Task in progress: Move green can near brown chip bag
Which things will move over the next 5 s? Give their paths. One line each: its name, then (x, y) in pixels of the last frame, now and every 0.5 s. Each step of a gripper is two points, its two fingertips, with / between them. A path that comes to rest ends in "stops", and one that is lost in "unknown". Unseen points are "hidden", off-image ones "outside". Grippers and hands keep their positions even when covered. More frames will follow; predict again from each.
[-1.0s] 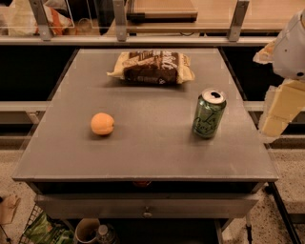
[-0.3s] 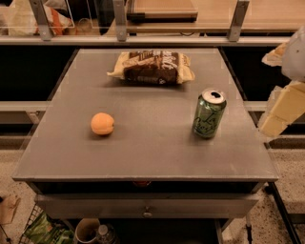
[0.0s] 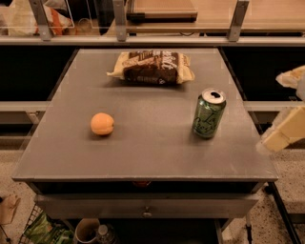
green soda can: (209, 114) (209, 114) (209, 114) (209, 114) (209, 114) (209, 114) (209, 114) (208, 114) (207, 113) (198, 115) (195, 112)
robot gripper: (260, 149)/(278, 79) (260, 157)/(286, 94) (261, 156)/(289, 97) (263, 151)/(288, 94) (264, 145)/(288, 91) (251, 148)/(274, 94) (233, 154)/(254, 100) (213, 153)/(233, 97) (193, 152)/(213, 94) (183, 135)/(197, 98) (181, 122)/(192, 97)

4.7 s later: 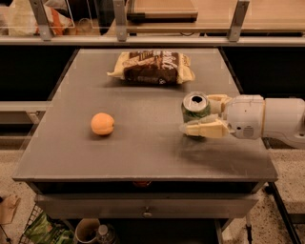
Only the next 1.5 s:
green soda can: (196, 116) (194, 110) (192, 98) (191, 89)
robot gripper: (181, 129)/(192, 100) (181, 119)/(192, 95) (179, 103)/(190, 85) (177, 91)/(189, 76)

